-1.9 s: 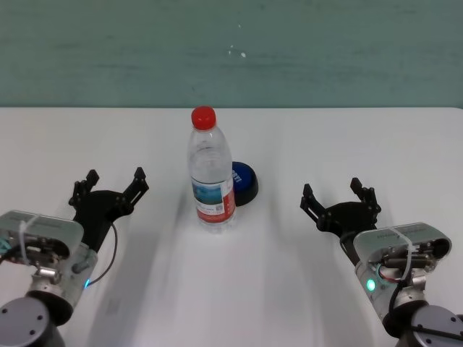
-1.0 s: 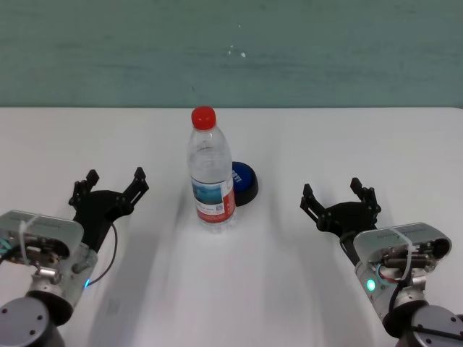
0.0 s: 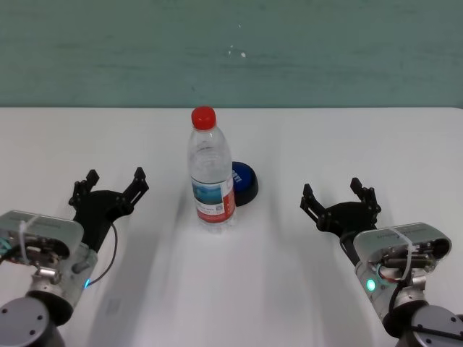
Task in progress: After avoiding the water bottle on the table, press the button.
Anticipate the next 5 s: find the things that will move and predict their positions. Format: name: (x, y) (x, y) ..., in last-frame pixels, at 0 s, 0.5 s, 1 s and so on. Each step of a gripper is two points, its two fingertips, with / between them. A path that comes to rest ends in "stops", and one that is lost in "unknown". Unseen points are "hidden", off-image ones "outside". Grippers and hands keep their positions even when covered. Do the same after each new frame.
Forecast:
robot's left gripper: (82, 164)/(129, 170) (83, 164)/(130, 171) (84, 170)/(130, 177) (77, 178)/(124, 187) (72, 182)/(119, 194) (81, 189)/(128, 204) (93, 193)/(140, 209) (100, 190)/(147, 208) (110, 189)/(156, 207) (117, 191)/(164, 209) (124, 192)/(169, 210)

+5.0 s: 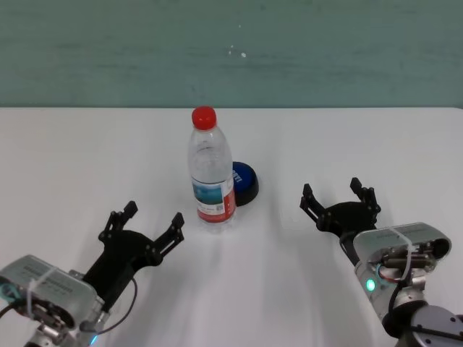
robot's left gripper: (124, 192)/(169, 210) (126, 191)/(172, 208) (128, 189)/(173, 207) (130, 187)/(175, 204) (132, 185)/(177, 202) (133, 183)/(179, 201) (128, 184)/(174, 201) (117, 185)/(164, 202) (104, 186)/(151, 202) (91, 179)/(139, 194) (86, 165)/(133, 179)

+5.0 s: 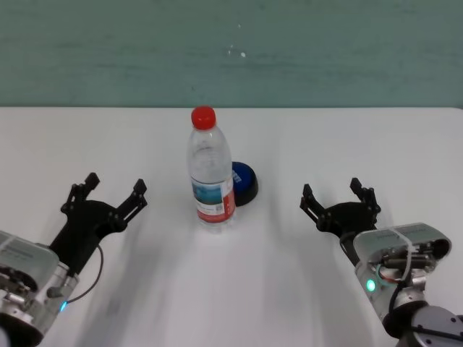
robot's left gripper: (86, 165)/(133, 179) (91, 153)/(137, 169) (101, 145)/(146, 162) (106, 140)/(150, 157) (111, 136)/(154, 154) (116, 134)/(158, 153) (121, 134)/(162, 153) (124, 132)/(165, 151) (126, 129)/(167, 148) (130, 125)/(171, 145) (134, 122)/(174, 141)

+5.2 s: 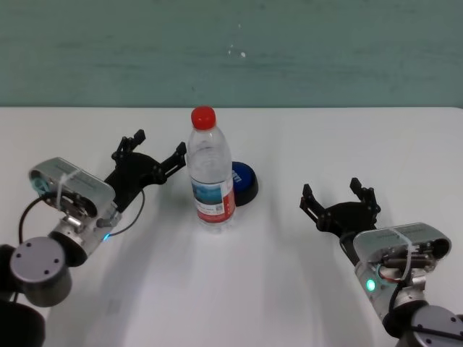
robot's left gripper: (135, 121)/(175, 141) (135, 121)/(175, 140) (132, 121)/(172, 140) (120, 121)/(161, 138) (104, 123)/(146, 140) (89, 129)/(132, 146) (81, 138)/(125, 153) (77, 149)/(121, 165) (77, 166)/(121, 182) (84, 176)/(128, 195) (90, 181)/(135, 201)

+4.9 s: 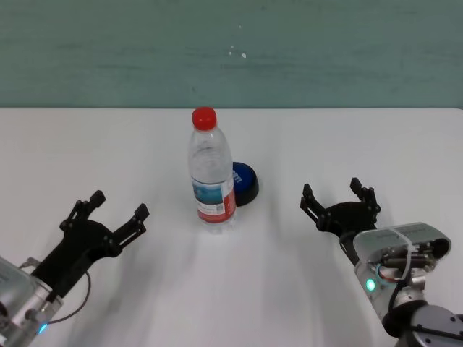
robot's right gripper: (302, 181)/(347, 175) (300, 175)/(344, 168) (301, 161)/(344, 153) (296, 151)/(337, 142) (284, 146)/(323, 135) (271, 141)/(309, 129) (259, 139)/(296, 126) (249, 137)/(284, 124) (243, 141)/(278, 127) (239, 145)/(272, 131) (237, 149)/(270, 136)

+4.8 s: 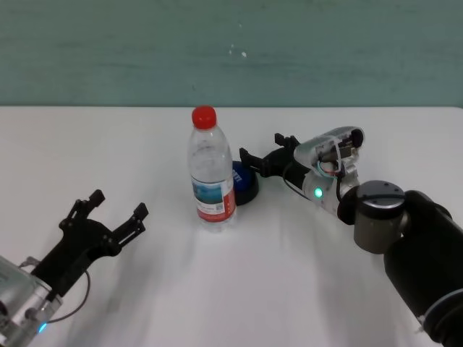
robot's right gripper: (237, 147)/(271, 134) (237, 152)/(270, 140) (237, 155)/(270, 142) (239, 149)/(273, 137) (243, 140)/(278, 127) (253, 137)/(290, 125) (268, 141)/(307, 130) (275, 144)/(315, 133) (273, 150)/(315, 138) (271, 161)/(314, 148) (265, 173)/(308, 160)

